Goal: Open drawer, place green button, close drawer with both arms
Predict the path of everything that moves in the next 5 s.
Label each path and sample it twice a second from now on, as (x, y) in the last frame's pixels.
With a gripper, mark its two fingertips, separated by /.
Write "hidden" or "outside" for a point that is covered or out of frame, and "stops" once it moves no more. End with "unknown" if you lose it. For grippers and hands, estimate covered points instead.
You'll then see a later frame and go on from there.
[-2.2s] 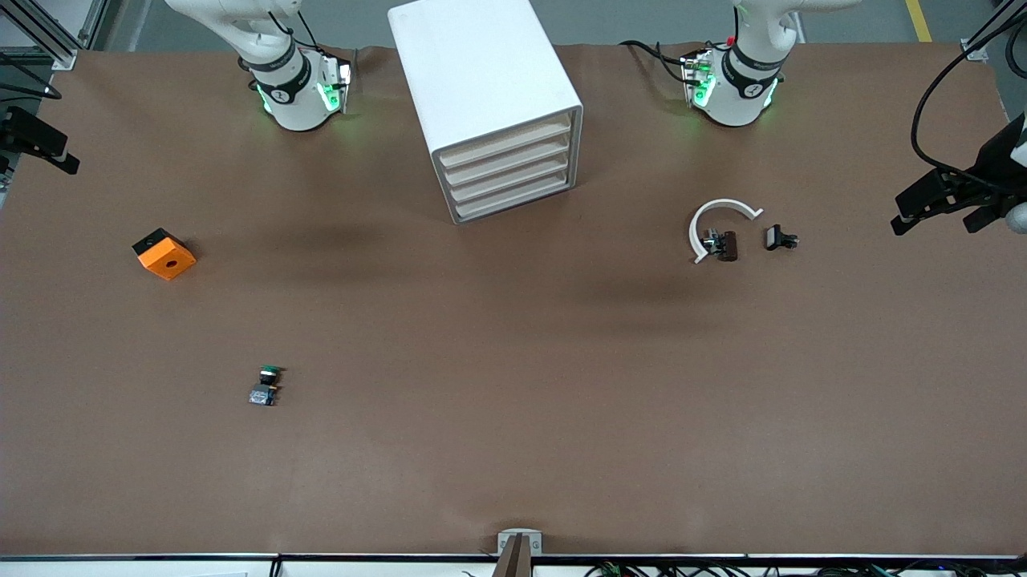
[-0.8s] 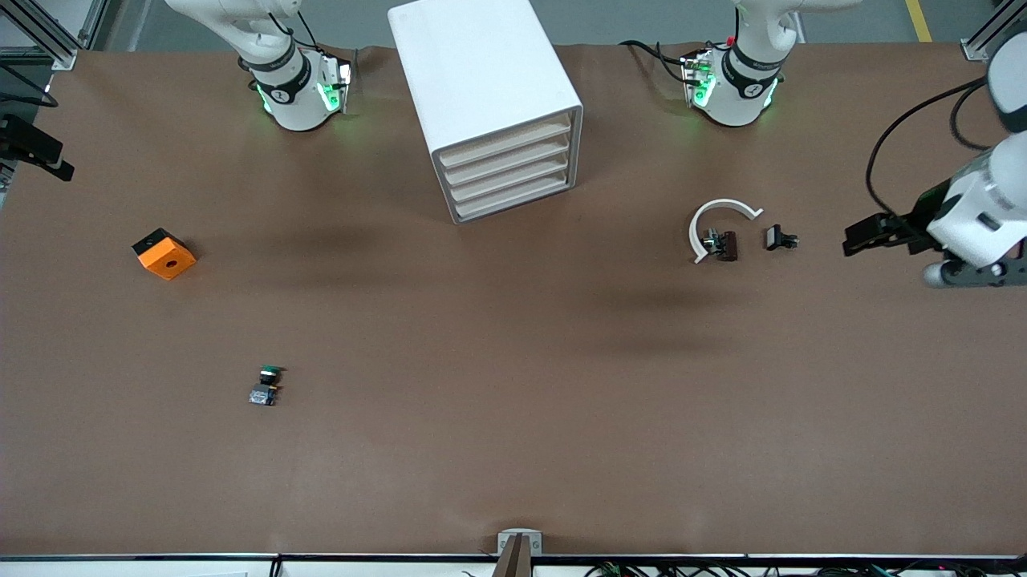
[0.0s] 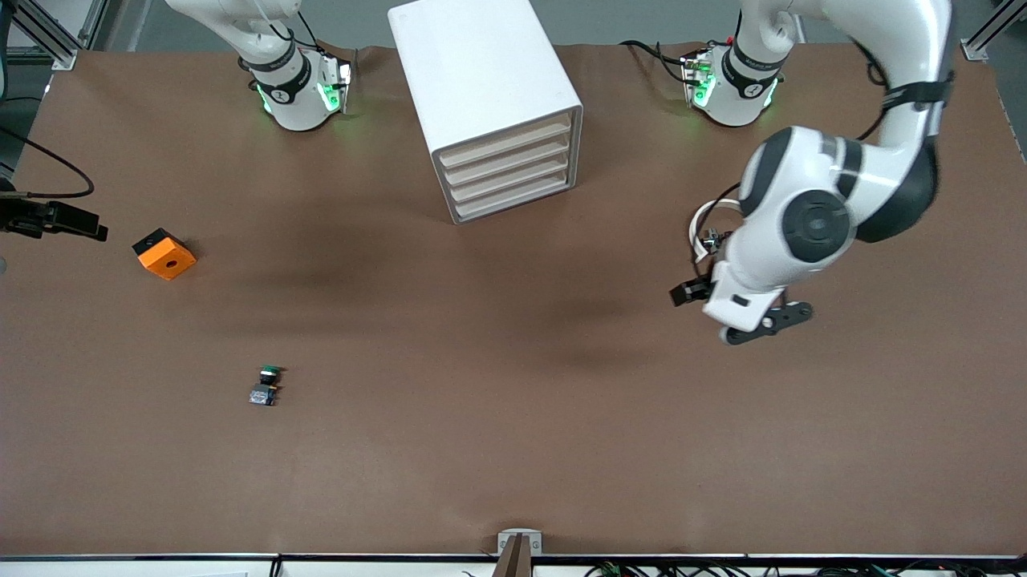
green push button: (265, 386) (265, 386) (265, 386) (265, 386) (265, 386) (265, 386) (265, 386) (265, 386) (265, 386) (265, 386) (287, 380)
white drawer: (502, 154) (502, 154) (502, 154) (502, 154) (502, 154) (502, 154) (502, 154) (502, 154) (504, 158) (511, 174) (519, 197)
robot's left gripper: (684, 298)/(733, 281) (611, 288)/(648, 257) (564, 280)/(583, 239) (560, 253)/(573, 216) (559, 214)/(569, 184) (552, 198)/(558, 178) (542, 183)/(548, 163) (541, 166)/(545, 155) (544, 163)/(545, 160) (559, 189)/(560, 186) (566, 212)/(567, 209)
robot's right gripper: (43, 232)/(104, 234) (58, 248)/(114, 255) (144, 310)/(194, 317) (195, 361)/(240, 369) (213, 371)/(254, 382) (230, 385)/(270, 396) (240, 387)/(279, 398) (244, 387)/(282, 398) (252, 400)/(269, 405) (252, 401)/(269, 405) (268, 395)/(285, 401)

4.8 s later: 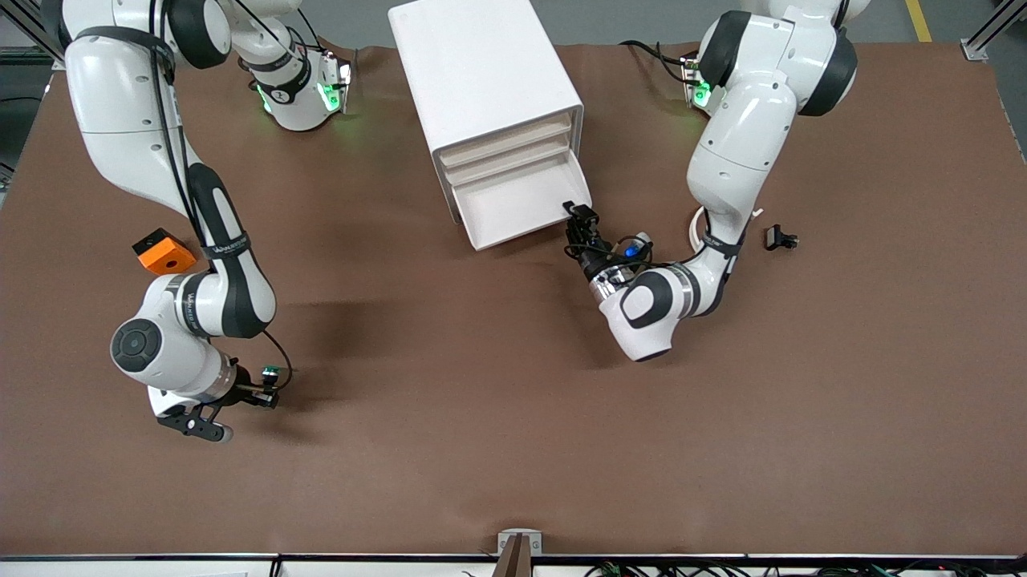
green push button: (265, 386) (335, 361) (413, 313) (484, 258) (506, 232) stops
white drawer: (517, 189) (522, 206) stops
robot's left gripper: (564, 204)/(565, 201) (570, 223)/(572, 219) (568, 231)/(573, 219) (575, 246)/(588, 218) (588, 258)/(614, 227) (597, 309)/(630, 281) (600, 347)/(636, 323) (581, 365)/(619, 344) (568, 356)/(607, 337) (556, 352)/(596, 334) (545, 324)/(585, 308)
robot's right gripper: (254, 399)/(271, 404) (317, 375)/(334, 385) (407, 319)/(423, 331) (472, 259)/(486, 272) (490, 232)/(502, 246) (490, 224)/(501, 238) (491, 224)/(502, 238) (492, 226)/(503, 240) (487, 217)/(512, 247) (467, 224)/(498, 258) (353, 239)/(399, 269)

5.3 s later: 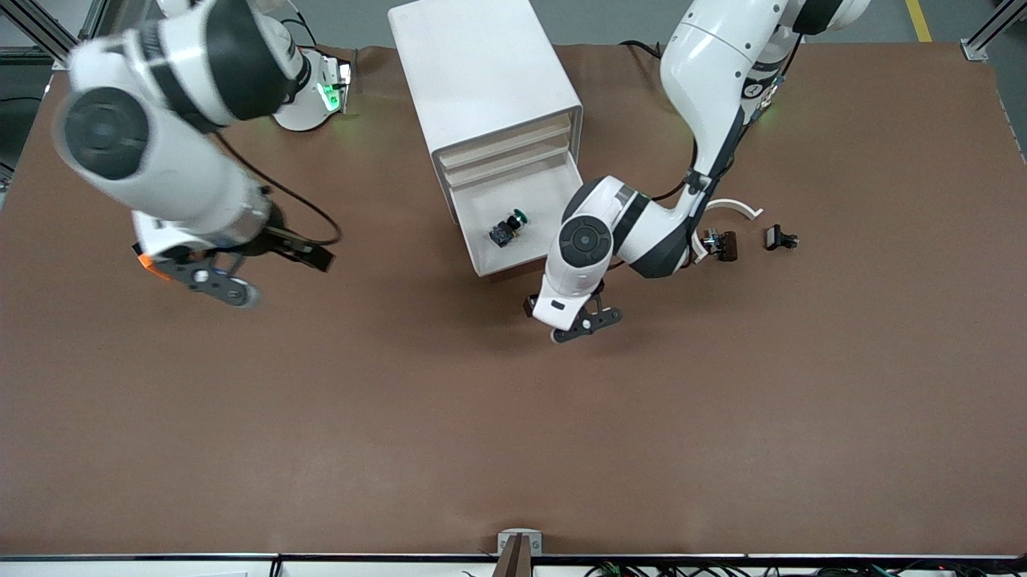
white drawer: (525, 212) (525, 212) (523, 209) (516, 195) (505, 165) (504, 158) stops
robot's left gripper: (539, 311)/(579, 296) (530, 289)/(569, 275) (521, 272)/(560, 260) (511, 255)/(551, 244) (492, 223)/(530, 211) (482, 205)/(518, 188) (484, 208)/(520, 190) (520, 261)/(559, 244) (590, 274)/(635, 262) (717, 247)/(769, 239) (798, 213)/(854, 208)
robot's right gripper: (268, 241)/(321, 263) (116, 240)/(175, 246) (69, 239)/(131, 243) (55, 235)/(118, 235) (55, 235)/(118, 235) (48, 234)/(110, 235) (27, 230)/(89, 233) outside/(56, 205) outside/(58, 183) (5, 175)/(72, 176) (20, 169)/(88, 168)

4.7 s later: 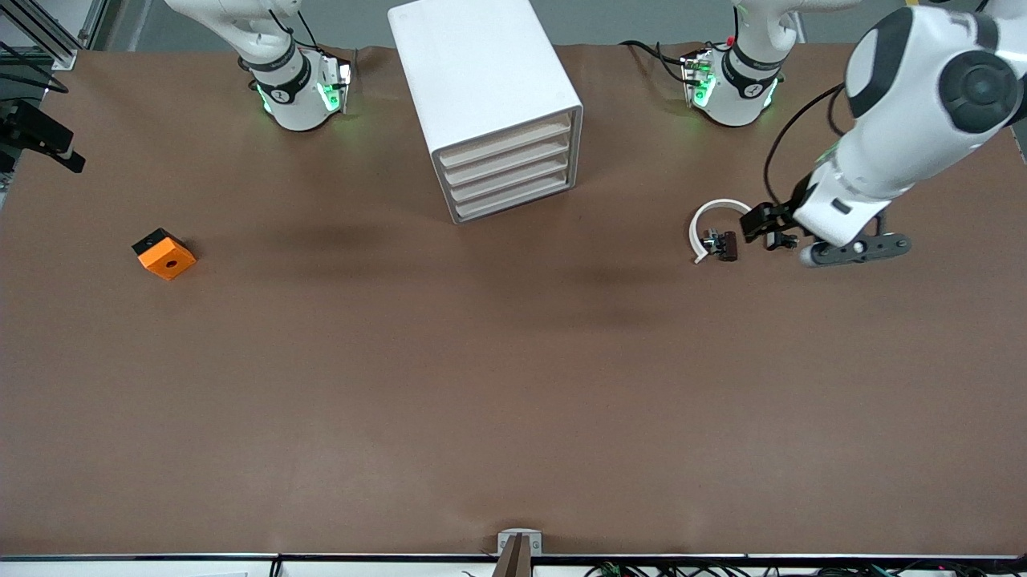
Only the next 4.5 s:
robot's left gripper: (744, 238)/(798, 232) (821, 204)/(879, 198) (907, 235)/(969, 224) (931, 265)/(993, 254) (920, 265)/(983, 256) (910, 269)/(972, 261) (897, 268)/(959, 262) (896, 266)/(958, 258) (900, 254)/(963, 246) (900, 250)/(964, 243)

